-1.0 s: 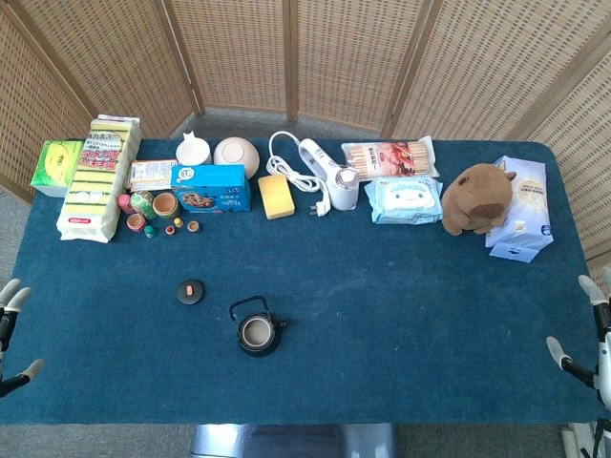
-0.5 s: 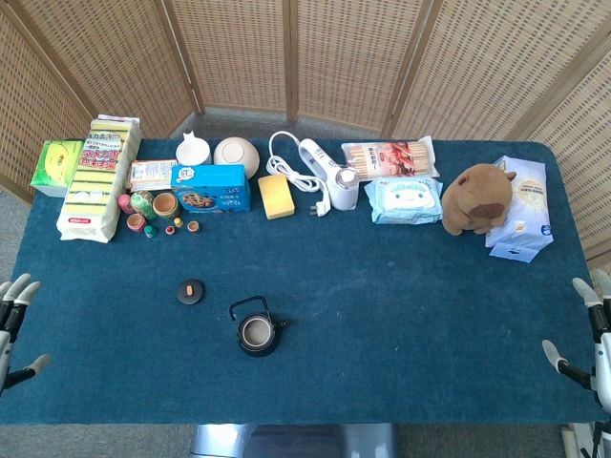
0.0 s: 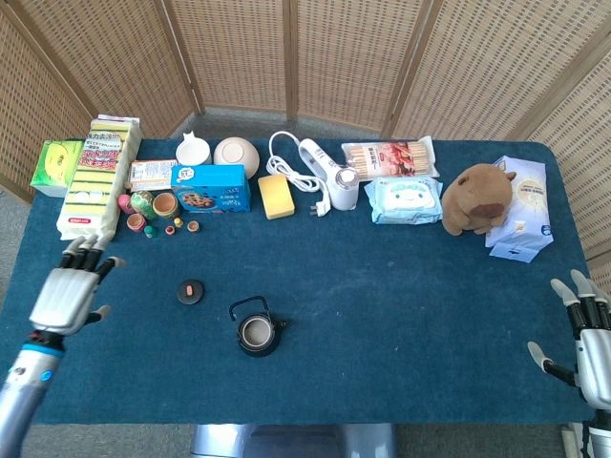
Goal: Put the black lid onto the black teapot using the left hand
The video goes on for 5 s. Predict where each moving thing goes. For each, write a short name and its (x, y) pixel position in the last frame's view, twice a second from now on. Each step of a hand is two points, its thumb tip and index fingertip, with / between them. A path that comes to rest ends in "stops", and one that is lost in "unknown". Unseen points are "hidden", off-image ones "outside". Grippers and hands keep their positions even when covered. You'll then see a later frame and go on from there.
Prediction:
black teapot lid: (190, 292) (190, 292) (190, 292) (190, 292) (190, 292) (190, 292) (189, 292) (186, 290) (180, 281) (207, 307) (238, 325)
left robot hand: (107, 308)/(123, 262) (159, 296)/(170, 260) (185, 292)/(191, 267) (188, 294)/(195, 270) (189, 293)/(199, 270) (190, 294)/(201, 273) (189, 293)/(200, 276) (186, 291)/(198, 272) (180, 282)/(193, 264) (209, 308)/(225, 295) (240, 327)/(256, 319)

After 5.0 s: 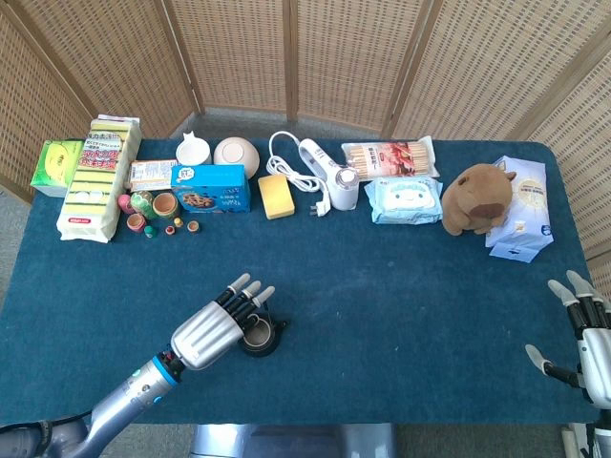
black teapot lid: (238, 325) (253, 331) (256, 331) (257, 331) (257, 332) (257, 332) (257, 332) hidden (257, 332) stops
left robot hand: (240, 327)/(256, 319) (254, 334)/(269, 328) (256, 334)/(271, 327) (257, 334)/(275, 324) (258, 333)/(279, 320) (260, 329)/(282, 310) (264, 328)/(289, 306) (264, 329)/(292, 306) (262, 317)/(289, 288) (210, 300)/(238, 254) (141, 295)/(170, 234)

